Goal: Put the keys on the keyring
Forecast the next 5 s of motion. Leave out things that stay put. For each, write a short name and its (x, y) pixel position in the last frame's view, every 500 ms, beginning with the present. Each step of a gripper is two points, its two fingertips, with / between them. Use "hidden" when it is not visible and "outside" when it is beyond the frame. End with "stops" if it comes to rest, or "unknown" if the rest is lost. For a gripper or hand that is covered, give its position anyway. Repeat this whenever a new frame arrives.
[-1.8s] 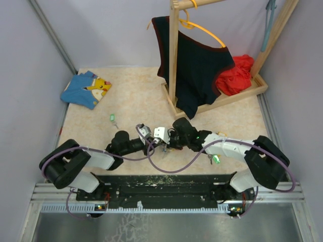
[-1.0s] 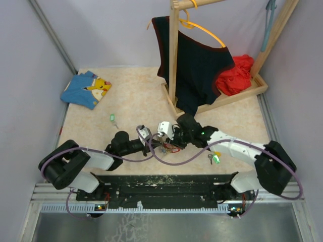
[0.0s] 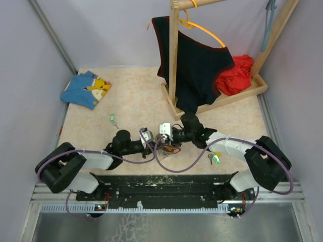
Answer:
metal keyring with tagged keys: (166, 146) (166, 147) (165, 147) (162, 143) (162, 143) (162, 143) (162, 142) (162, 142) (163, 138) (164, 135) (164, 133)
robot's left gripper: (162, 147)/(162, 147) (162, 145)/(162, 145) (161, 142)/(162, 145) (153, 137)/(157, 141) (155, 145)/(158, 146) (156, 142)/(159, 143) (159, 140)/(160, 141) (159, 141)/(159, 141) (160, 140)/(160, 140) (162, 136)/(162, 136) (164, 132)/(164, 132)
robot's right gripper: (162, 145)/(162, 139) (163, 148)/(163, 143) (162, 146)/(162, 145) (162, 142)/(162, 142) (161, 141)/(161, 141) (161, 142)/(161, 141) (161, 141)/(161, 141) (162, 142)/(162, 142) (166, 140)/(167, 136) (165, 134)/(166, 130) (165, 133)/(166, 130)

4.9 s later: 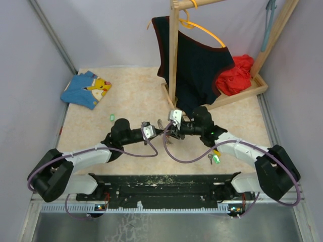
metal keyring with tagged keys: (165, 132) (160, 141) (160, 143) (160, 144) (160, 144) (161, 141) (162, 143) (163, 142) (163, 142) (161, 140) (159, 139)
robot's left gripper: (164, 131)/(164, 131) (158, 139)/(158, 139) (159, 139)/(159, 139) (159, 139)/(159, 139) (159, 139)/(159, 139) (159, 137)/(159, 141) (159, 136)/(160, 141) (160, 136)/(161, 140) (162, 139)/(162, 141) (162, 137)/(162, 137) (158, 134)/(158, 134)
robot's right gripper: (164, 133)/(164, 129) (166, 135)/(167, 132) (163, 138)/(163, 135) (160, 140)/(160, 138) (158, 140)/(158, 140) (161, 137)/(161, 137) (164, 137)/(164, 137) (164, 139)/(165, 138) (164, 138)/(164, 138) (164, 138)/(164, 137) (168, 134)/(176, 124)

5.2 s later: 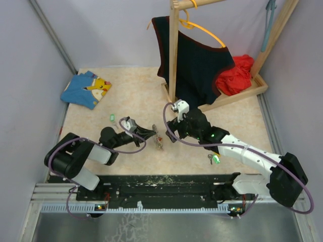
metal keyring with tagged keys: (158, 137) (154, 134) (149, 131) (146, 129) (145, 129) (147, 131) (148, 132) (149, 132) stops
key with green tag: (214, 159) (214, 159) (214, 159) (214, 159) (213, 158) hidden hidden hidden (176, 146) stops
robot's left gripper: (156, 132)/(156, 132) (151, 129)/(151, 129) (147, 125)/(147, 125) (143, 121)/(143, 121) (142, 122)/(142, 122) (143, 123)/(143, 123) (145, 126)/(145, 126) (146, 126)/(146, 126) stops
robot's right gripper: (166, 132)/(179, 123) (180, 134)/(196, 132) (201, 140)/(213, 144) (210, 153)/(216, 156) (212, 152)/(214, 154) (203, 151)/(203, 151) (181, 141)/(181, 141) (173, 145)/(176, 143) (176, 147)/(182, 145) (179, 146)/(183, 146) (179, 148)/(183, 147)

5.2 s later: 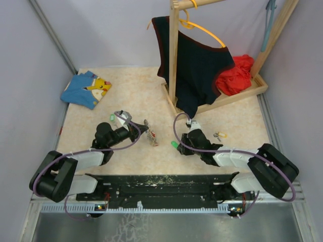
metal keyring with tagged keys: (151, 133) (151, 134) (152, 134) (155, 139) (156, 141) (158, 143) (158, 145) stops
key with green tag: (176, 146) (177, 146) (181, 140) (175, 137) (167, 139) (161, 140) (160, 141) (160, 142) stops
robot's left gripper: (148, 127)/(148, 127) (149, 128)/(149, 128) (149, 128)/(149, 128) (153, 133)/(153, 133) (154, 137)/(154, 137) (156, 139)/(156, 139) (156, 140)/(156, 140) stops
robot's right gripper: (178, 148)/(180, 147) (179, 148)/(180, 148) (180, 139)/(180, 139) (174, 136)/(174, 136) (166, 137)/(166, 137) (162, 138)/(162, 138) (161, 138)/(161, 138) (160, 140)/(160, 139) stops

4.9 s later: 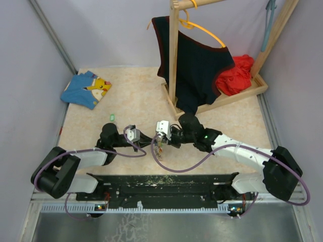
metal keyring with tagged keys: (158, 147) (158, 147) (158, 147) (158, 148) (159, 148) (159, 148) (158, 147) (158, 144) (158, 141) stops
robot's right gripper: (161, 141)/(161, 141) (161, 142)/(161, 141) (161, 142)/(161, 142) (160, 144)/(160, 144) (159, 144)/(159, 144) (159, 143)/(159, 143) (159, 142)/(159, 141) (160, 140)/(160, 138) (162, 141)/(163, 134) (160, 139)/(161, 135) (159, 136)/(160, 134)

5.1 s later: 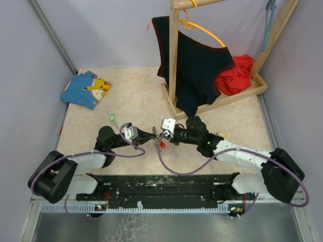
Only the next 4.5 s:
metal keyring with tagged keys: (158, 140) (155, 142) (161, 145) (162, 148) (160, 149) (159, 148) (159, 145) (160, 145) (161, 144) (164, 144)
key with green tag: (159, 141) (156, 143) (161, 146) (162, 149) (160, 150) (159, 149) (159, 146) (160, 147) (161, 147) (165, 147)
robot's left gripper: (156, 136)/(156, 136) (156, 134)/(156, 134) (155, 132)/(156, 135) (159, 135)/(160, 140) (161, 137)/(161, 142) (163, 140)/(163, 140) (161, 137)/(161, 137) (161, 136)/(161, 136) (162, 135)/(162, 135) (161, 137)/(161, 138)
robot's right gripper: (159, 135)/(159, 135) (158, 136)/(158, 136) (161, 136)/(161, 135) (163, 137)/(163, 136) (163, 139)/(163, 139) (163, 139)/(163, 139) (166, 138)/(166, 138) (163, 139)/(163, 139) (162, 139)/(163, 139) (165, 138)/(166, 138)

